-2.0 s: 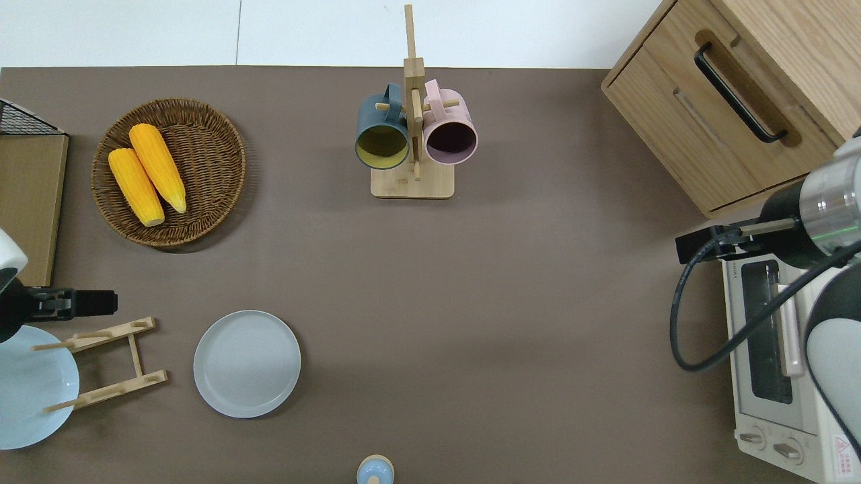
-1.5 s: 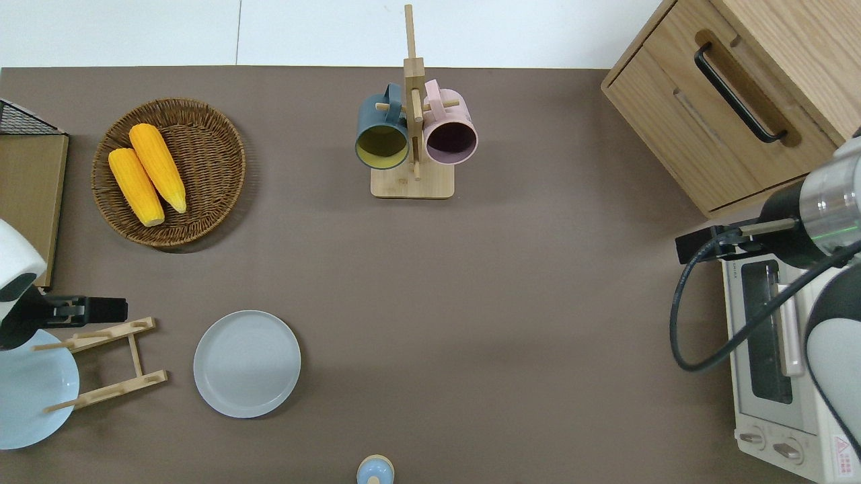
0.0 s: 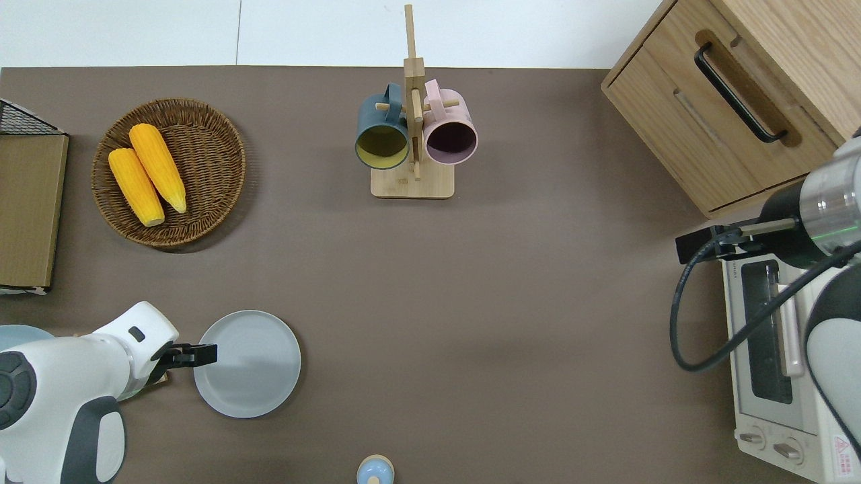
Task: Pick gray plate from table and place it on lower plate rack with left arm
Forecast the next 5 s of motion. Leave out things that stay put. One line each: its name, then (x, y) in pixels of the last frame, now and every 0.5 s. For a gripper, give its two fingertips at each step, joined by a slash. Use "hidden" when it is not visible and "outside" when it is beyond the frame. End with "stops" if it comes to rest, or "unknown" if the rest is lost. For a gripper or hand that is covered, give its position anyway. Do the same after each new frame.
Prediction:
gray plate: (248, 364) (248, 364) (248, 364) (256, 350) (253, 356) (249, 364) (215, 370) (178, 376) (140, 382) (100, 385) (64, 382)
robot's left gripper: (209, 351)/(157, 353) (223, 352)/(174, 354) (228, 352)/(183, 354) (217, 350)/(213, 350) (217, 352)/(213, 352) (204, 366)/(200, 366) (193, 370)/(188, 370) (134, 378)/(129, 379) (65, 390)/(58, 391) outside outside

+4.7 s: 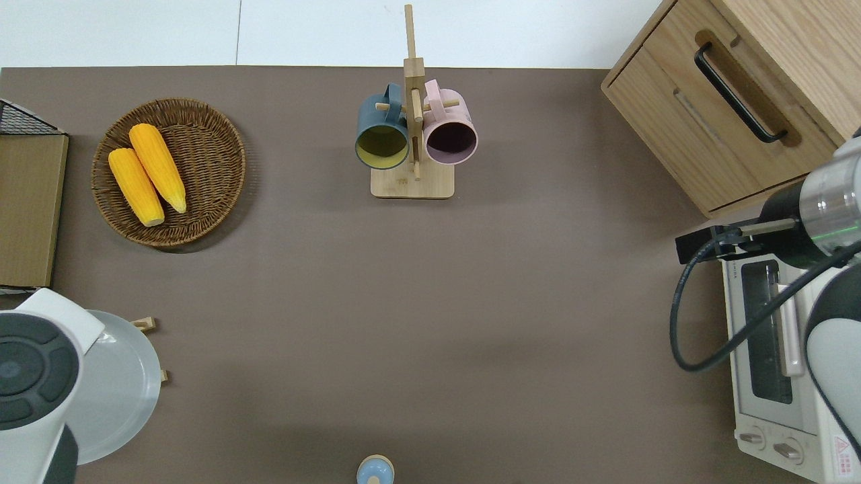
gray plate: (81, 387) (58, 380) (53, 375) (60, 372) (65, 370) (73, 365) (84, 361) (94, 360) stops
robot's left gripper: outside outside outside outside (2, 407)/outside (13, 400)/(7, 403) (27, 395)/(22, 398) (42, 392)/(37, 395) (61, 383)/(26, 404) (84, 353)/(19, 385) (157, 308)/(85, 344)

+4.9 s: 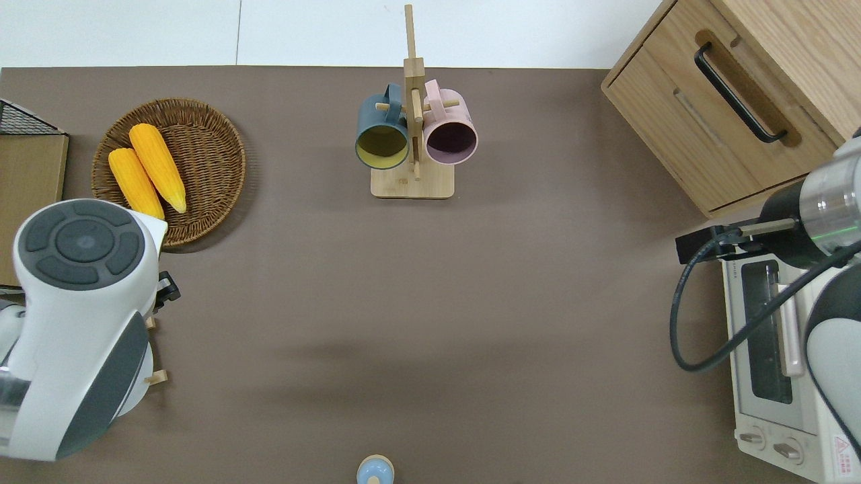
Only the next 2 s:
robot's left gripper: (148, 309)/(75, 346) (188, 295)/(112, 323) (158, 273)/(81, 290) (145, 271)/(69, 279) (151, 283)/(76, 291)

